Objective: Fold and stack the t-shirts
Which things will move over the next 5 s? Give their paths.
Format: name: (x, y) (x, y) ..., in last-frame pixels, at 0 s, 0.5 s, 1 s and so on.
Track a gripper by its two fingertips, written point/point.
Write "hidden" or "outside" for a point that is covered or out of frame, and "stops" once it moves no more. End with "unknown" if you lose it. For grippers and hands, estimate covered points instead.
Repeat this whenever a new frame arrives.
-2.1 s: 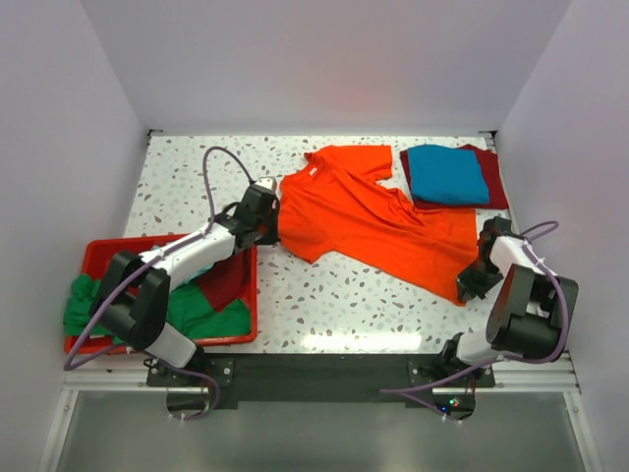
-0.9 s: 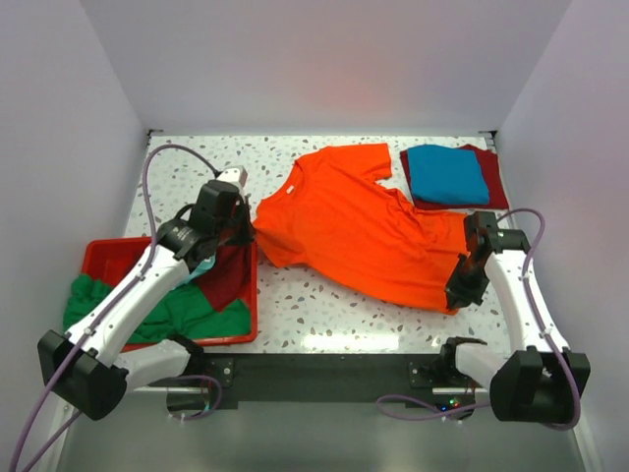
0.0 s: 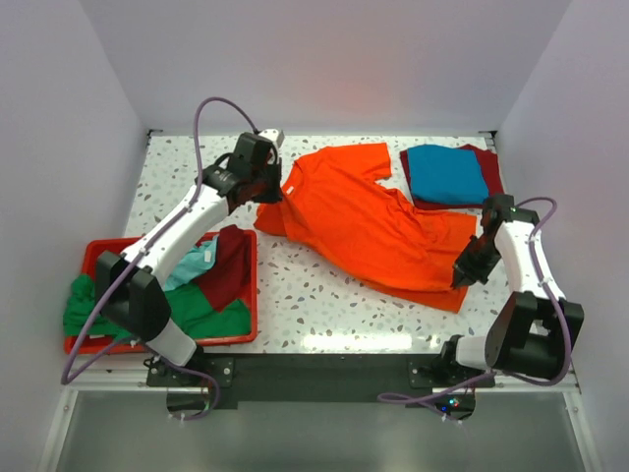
robot's left gripper: (281, 196)/(281, 196) (288, 187)/(288, 187) (300, 176)/(300, 176) (308, 172)/(308, 172) (304, 174)/(318, 180) (276, 175)/(304, 180) (244, 203)/(271, 204) (257, 211)/(279, 212) (264, 215)/(277, 215) (270, 213)/(270, 213) (265, 209)/(268, 210)
robot's right gripper: (453, 286)/(453, 286) (457, 275)/(457, 275) (457, 272)/(457, 272) (456, 270)/(456, 270) (457, 269)/(457, 269) (461, 247)/(473, 258) (456, 275)/(469, 286) (447, 291)/(461, 304) (447, 294)/(457, 304) (451, 300)/(451, 300) (455, 300)/(455, 300)

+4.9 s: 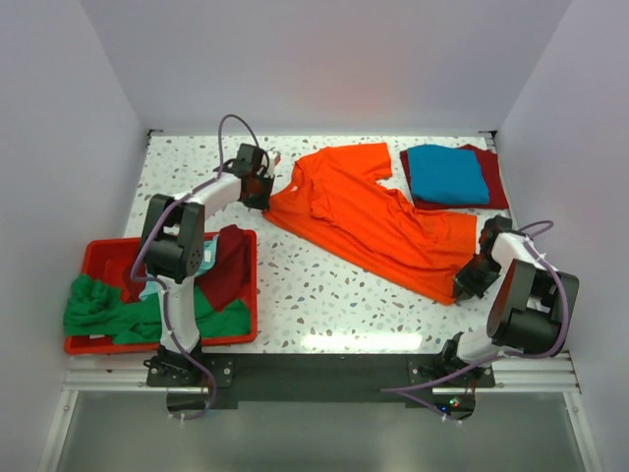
robot's left gripper: (267, 209)/(268, 209) (247, 202)/(268, 206) (288, 193)/(310, 196) (286, 213)/(307, 214) (282, 216)/(303, 217) (282, 216)/(303, 216) (282, 216)/(303, 216) (282, 216)/(303, 216) (277, 218)/(298, 218) stops
robot's right gripper: (455, 300)/(455, 300) (453, 280)/(471, 297) (452, 270)/(466, 285) (451, 267)/(460, 276) (455, 265)/(463, 273) (458, 266)/(465, 273) (459, 267)/(461, 268) (463, 266)/(463, 266) (469, 259)/(471, 261) (459, 255)/(466, 263) (455, 257)/(461, 264)

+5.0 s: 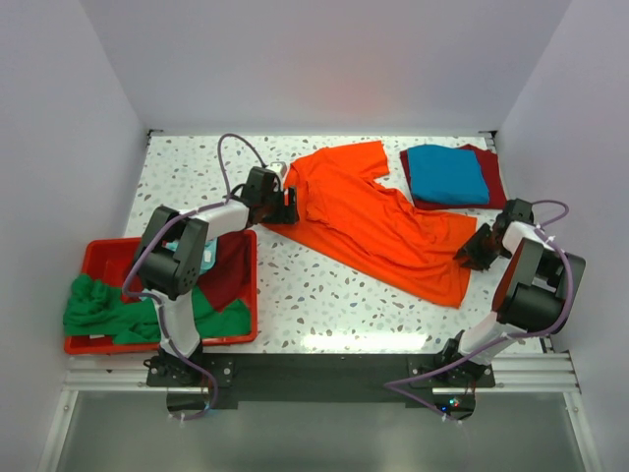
robot's left gripper: (276, 219)/(298, 219) (276, 219)/(298, 219) (276, 219)/(298, 219) (276, 219)/(298, 219) (276, 219)/(298, 219) (276, 219)/(297, 219) (274, 219)/(296, 218) (274, 223)/(296, 223) (290, 210)/(313, 211) (299, 221)/(320, 222) (306, 223)/(326, 223)
robot's right gripper: (455, 258)/(461, 264) (455, 258)/(460, 264) (453, 260)/(459, 266) (455, 259)/(462, 267) (453, 262)/(458, 267) (461, 265)/(461, 265) (471, 274)/(471, 274) (469, 272)/(478, 280) (432, 241)/(450, 253) (415, 275)/(432, 286) (416, 274)/(433, 286)

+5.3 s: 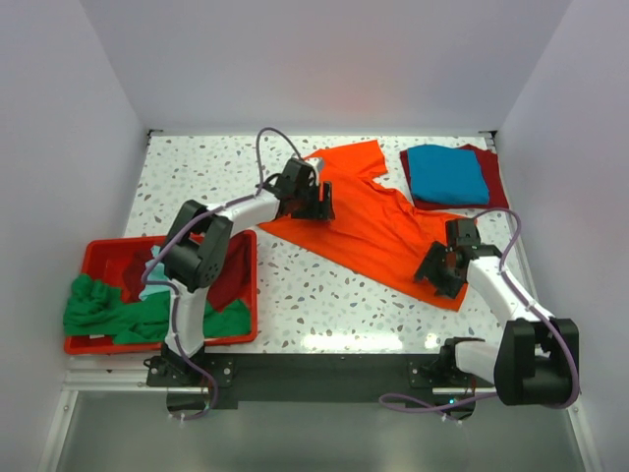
robot's left gripper: (314, 217)/(335, 217) (333, 214)/(353, 215) (335, 207)/(355, 210) (322, 199)/(335, 203) (325, 205)/(337, 209) (327, 207)/(339, 211) (335, 208)/(335, 209) (343, 209)/(343, 209) (341, 208)/(358, 214) (318, 179)/(346, 184) (285, 214)/(313, 216)
robot's right gripper: (416, 280)/(434, 292) (416, 285)/(434, 297) (415, 287)/(433, 299) (413, 288)/(431, 299) (413, 288)/(431, 300) (412, 287)/(430, 299) (412, 287)/(430, 299) (412, 287)/(430, 299) (413, 287)/(430, 299) (415, 264)/(433, 275) (409, 270)/(426, 281)

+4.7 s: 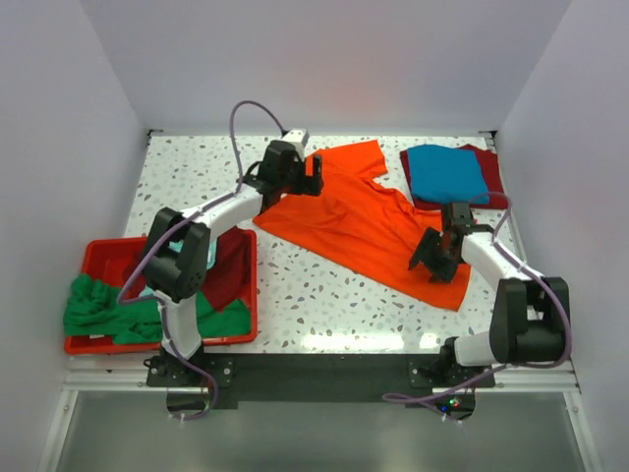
orange t-shirt: (367, 223) (367, 224) (363, 236) (364, 242) (364, 243) (366, 249) stops
robot's left gripper: (295, 181)/(324, 184) (284, 215)/(312, 217) (274, 229)/(302, 230) (286, 210)/(316, 213) (297, 217)/(324, 221) (281, 231)/(310, 235) (299, 195)/(329, 195) (322, 175)/(352, 175) (328, 172)/(358, 174) (293, 183)/(321, 185) (302, 182)/(330, 184)
robot's right gripper: (410, 268)/(428, 279) (409, 273)/(426, 284) (410, 288)/(427, 300) (417, 275)/(436, 288) (411, 280)/(430, 291) (415, 289)/(433, 302) (451, 247)/(469, 261) (477, 244)/(490, 257) (473, 255)/(485, 267) (466, 265)/(478, 278) (459, 267)/(471, 279)

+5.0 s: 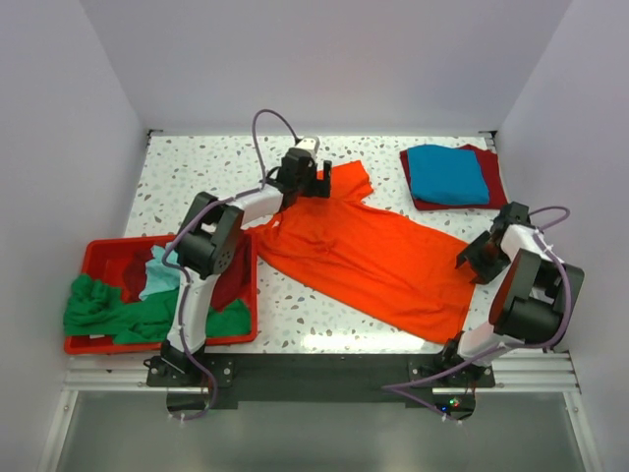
robot's left gripper: (302, 184)/(330, 186) (295, 194)/(322, 197) (289, 199)/(317, 201) (316, 152)/(342, 154) (317, 159)/(343, 160) (314, 156)/(341, 156) (323, 152)/(348, 154) (339, 158)/(364, 163) (338, 158)/(361, 162) (337, 165)/(359, 169) (339, 168)/(355, 171)
robot's right gripper: (458, 267)/(470, 280) (454, 275)/(466, 287) (457, 279)/(469, 291) (476, 260)/(485, 269) (473, 261)/(480, 268) (475, 261)/(479, 264) (477, 263)/(477, 263) stops

